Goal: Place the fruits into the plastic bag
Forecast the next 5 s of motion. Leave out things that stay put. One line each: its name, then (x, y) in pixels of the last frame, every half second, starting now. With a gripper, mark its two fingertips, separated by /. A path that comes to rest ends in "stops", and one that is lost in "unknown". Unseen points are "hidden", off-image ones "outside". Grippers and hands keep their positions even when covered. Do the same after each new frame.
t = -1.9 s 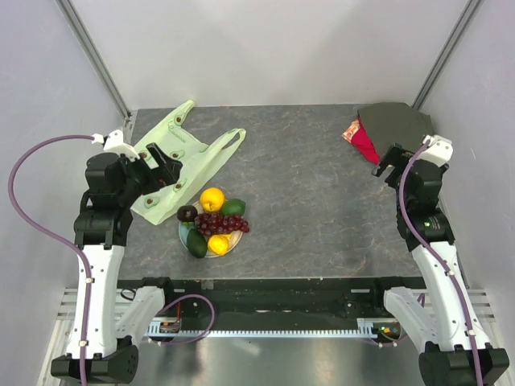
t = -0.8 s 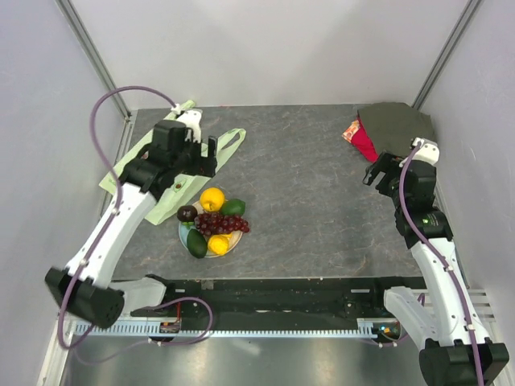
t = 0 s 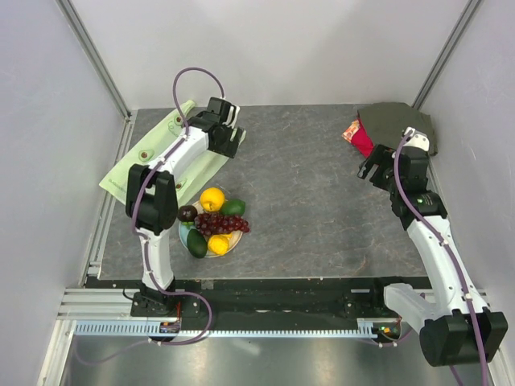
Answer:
light green plastic bag: (166, 165) (166, 165) (167, 165) (170, 164) (209, 155) (270, 161) (286, 175) (281, 180) stops
robot's left gripper: (209, 147)/(230, 155) (212, 156)/(225, 161) (214, 165)/(224, 169) (221, 167)/(221, 167) (246, 140)/(246, 140) (299, 181)/(299, 181) (287, 218)/(287, 218) (286, 212)/(294, 224) (314, 185)/(325, 198) (300, 204)/(311, 216) (304, 205)/(308, 210)
robot's right gripper: (362, 165)/(385, 175) (361, 163)/(384, 173) (360, 163)/(383, 173) (360, 162)/(383, 173) (360, 159)/(384, 170) (361, 137)/(384, 148) (337, 192)/(353, 204) (334, 198)/(347, 210) (349, 186)/(363, 199) (352, 189)/(367, 202) (352, 189)/(367, 203)

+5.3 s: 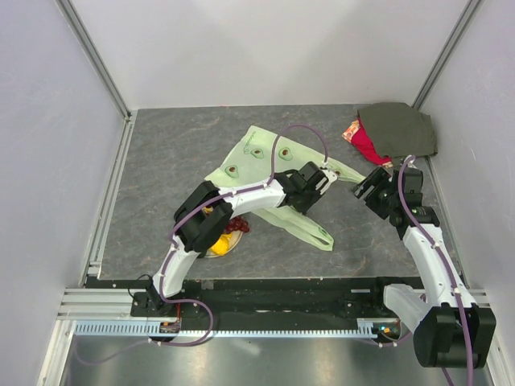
light green plastic bag: (279, 181) (285, 183) (295, 186) (300, 184) (306, 182) (305, 182) (301, 182) (307, 176) (318, 170) stops
robot's left gripper: (305, 207)/(305, 207) (313, 189)/(313, 189) (314, 179)/(314, 179) (324, 167)/(324, 167) (328, 162)/(328, 162) (328, 164)/(328, 164) (328, 158)/(328, 158) (324, 148)/(324, 148) (326, 149)/(326, 149) (334, 151)/(334, 151) (335, 150)/(335, 150)
robot's right gripper: (352, 190)/(367, 203) (343, 189)/(358, 200) (341, 193)/(355, 204) (340, 197)/(355, 211) (337, 202)/(352, 220) (335, 200)/(344, 214) (339, 185)/(347, 205) (350, 183)/(357, 205) (344, 190)/(345, 213) (340, 195)/(340, 218) (337, 213)/(337, 215)

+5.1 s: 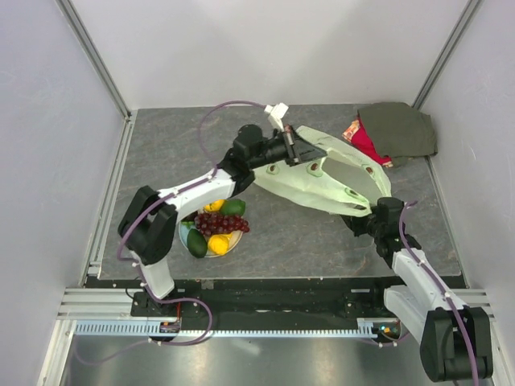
light green plastic bag: (321, 172) (335, 160) (357, 147) (360, 150) (341, 166) (333, 172) (336, 170) (332, 161) (318, 156) (307, 162) (305, 166)
robot's left gripper: (324, 151)/(324, 151) (292, 151)/(295, 151) (296, 122)/(306, 126) (314, 126)/(327, 129) (345, 133)/(359, 138) (345, 141)/(360, 149) (345, 156)/(345, 156) (275, 122)/(275, 122) (267, 146)/(276, 146) (259, 131)/(275, 133) (207, 149)/(232, 149)
robot's right gripper: (339, 211)/(339, 211) (368, 171)/(368, 171) (368, 132)/(368, 132) (355, 145)/(355, 145) (353, 149)/(353, 149) (353, 155)/(353, 155) (363, 154)/(363, 154) (403, 138)/(403, 138) (378, 140)/(378, 140) (364, 142)/(364, 142) (362, 141)/(362, 141)

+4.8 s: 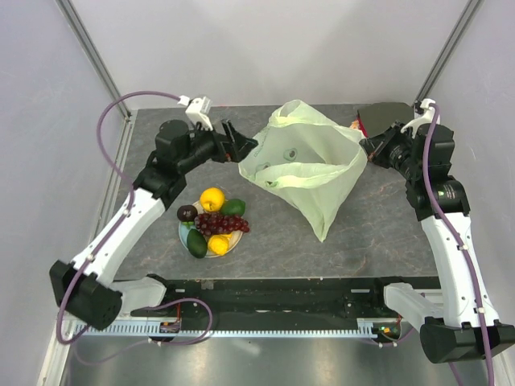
light green plastic bag: (305, 165) (305, 166) (306, 167) (306, 167) (306, 168) (306, 168) (306, 168) (306, 168) (307, 169) (311, 171) (331, 181)
round yellow-orange fruit: (212, 199) (212, 199) (212, 199) (212, 199) (212, 199) (212, 199) (210, 198) (219, 169) (262, 157) (283, 152) (302, 169)
robot's left gripper: (235, 139)/(256, 141) (195, 170)/(221, 168) (194, 195)/(219, 194) (197, 194)/(220, 194) (199, 196)/(222, 197) (202, 197)/(223, 198) (201, 194)/(221, 196) (199, 157)/(220, 159) (251, 153)/(267, 164) (275, 145)/(291, 156) (294, 163)/(310, 174)

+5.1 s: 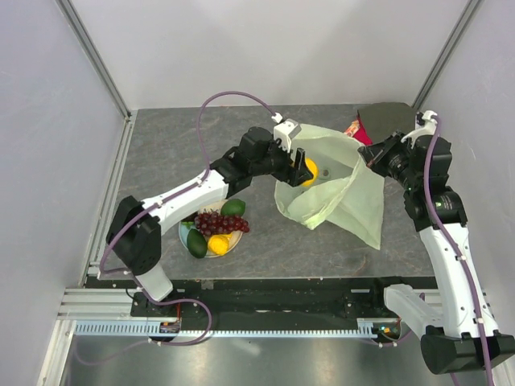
light green plastic bag: (333, 183) (349, 196) (352, 201) stops
round yellow-orange fruit: (304, 171) (319, 186) (337, 185) hidden hidden hidden hidden hidden hidden hidden hidden
dark purple mangosteen: (187, 214) hidden hidden hidden hidden hidden hidden (187, 214) (187, 214) (186, 212) (186, 194)
robot's left gripper: (296, 165)/(312, 175) (310, 182)/(327, 188) (328, 180)/(344, 186) (336, 190)/(354, 196) (327, 190)/(346, 197) (285, 181)/(304, 193) (189, 192)/(214, 187) (172, 214)/(196, 204) (177, 215)/(197, 206) (178, 215)/(196, 208) (170, 195)/(187, 187)
robot's right gripper: (361, 149)/(361, 149) (358, 157)/(358, 157) (355, 166)/(355, 166) (353, 167)/(353, 167) stops

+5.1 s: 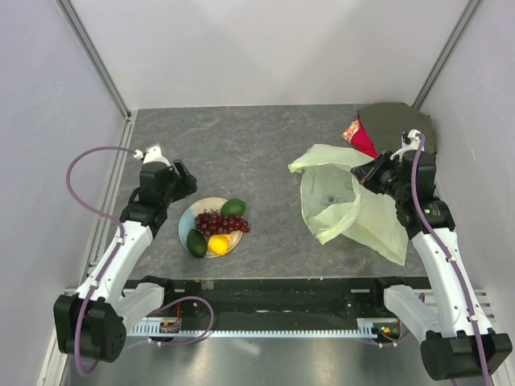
light green plastic bag: (352, 202) (352, 202) (353, 202) (354, 204) (353, 207) (353, 205) (354, 204) (354, 204) (344, 207) (336, 209) (331, 209)
dark purple mangosteen: (186, 187) (271, 184) (311, 197) (336, 197) (340, 208) (338, 218) (339, 219) (339, 219) (336, 224) (332, 227) (328, 228)
robot's left gripper: (177, 186)/(194, 179) (264, 181)/(281, 182) (307, 197)/(323, 197) (331, 202)/(348, 202) (335, 213)/(355, 214) (321, 203)/(341, 209) (280, 173)/(299, 188) (289, 169)/(300, 181) (273, 181)/(273, 181) (263, 184)/(263, 184) (266, 169)/(266, 169)
robot's right gripper: (353, 170)/(353, 170) (353, 170)/(353, 170) (354, 169)/(354, 169) (354, 169)/(354, 169) (354, 169)/(354, 169) (354, 169)/(354, 169) (354, 169)/(354, 169) (355, 167)/(355, 167) (349, 163)/(349, 163) (308, 142)/(319, 145) (330, 190)/(353, 193)

